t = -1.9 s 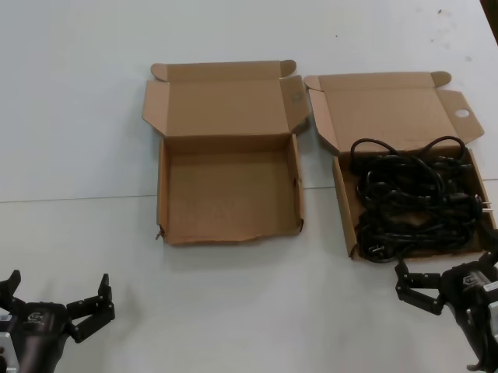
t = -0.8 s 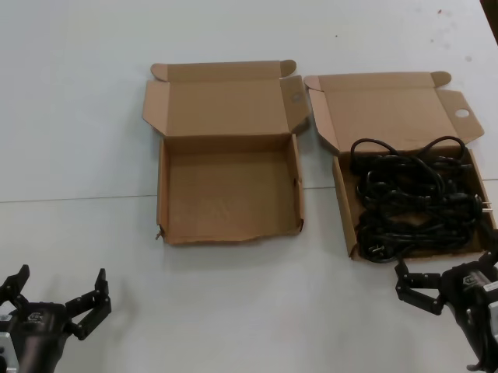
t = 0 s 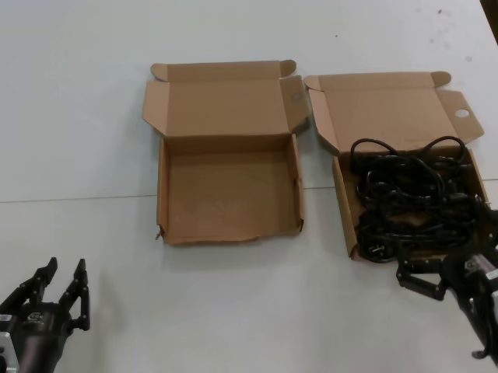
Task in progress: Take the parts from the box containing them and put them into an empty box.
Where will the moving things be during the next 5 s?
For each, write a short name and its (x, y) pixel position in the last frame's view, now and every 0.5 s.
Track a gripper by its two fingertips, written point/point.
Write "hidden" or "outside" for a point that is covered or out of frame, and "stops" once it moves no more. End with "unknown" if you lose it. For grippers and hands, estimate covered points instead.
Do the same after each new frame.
bundled black power cord: (423, 192) (423, 192) (423, 192) (423, 192) (423, 192) (423, 192) (423, 192) (423, 192) (422, 192) (422, 188) (399, 158)
left gripper: (54, 258)/(82, 260) (64, 259)/(73, 259) stops
right gripper: (398, 241)/(478, 199) (382, 233)/(458, 181) (366, 237)/(431, 167) (373, 232)/(414, 164) (387, 224)/(400, 164) (391, 218)/(401, 168) (396, 213)/(402, 173) (399, 207)/(403, 180) (400, 200)/(402, 190) (402, 195)/(404, 186) (382, 162)/(384, 152)

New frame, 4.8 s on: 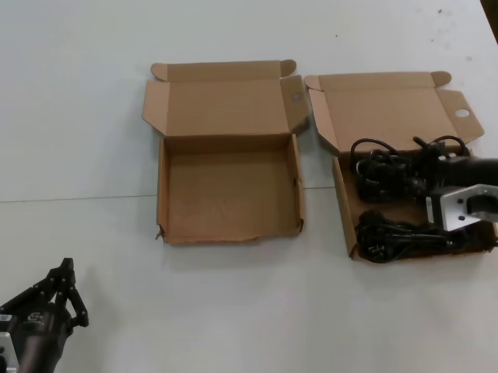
bundled black power cord: (412, 173) (378, 135) (293, 123) (257, 149) (243, 161) (243, 162) (226, 183) stops
left gripper: (66, 259)/(71, 259) (66, 259)/(71, 259) (66, 259)/(71, 259) (66, 259)/(71, 259) (66, 259)/(71, 259) (66, 259)/(71, 259) (66, 259)/(71, 259) (66, 259)/(71, 259) (66, 259)/(71, 259) (64, 259)/(73, 259) (53, 259)/(84, 260)
right gripper: (395, 179)/(397, 169) (363, 136)/(365, 127) (279, 126)/(281, 117) (241, 154)/(244, 145) (226, 165)/(229, 156) (227, 165)/(230, 157) (228, 185)/(233, 148) (254, 153)/(262, 103) (275, 136)/(328, 68) (278, 144)/(348, 76) (293, 155)/(370, 96)

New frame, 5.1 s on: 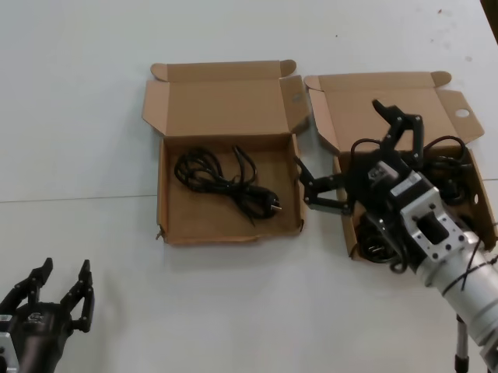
left gripper: (50, 259)/(86, 260) (31, 264)/(99, 267) (21, 269)/(105, 272) (17, 271)/(106, 274) stops
right gripper: (296, 158)/(374, 101) (322, 180)/(402, 131) (348, 207)/(431, 163) (373, 233)/(458, 194) (397, 254)/(480, 221) (402, 259)/(484, 227) stops

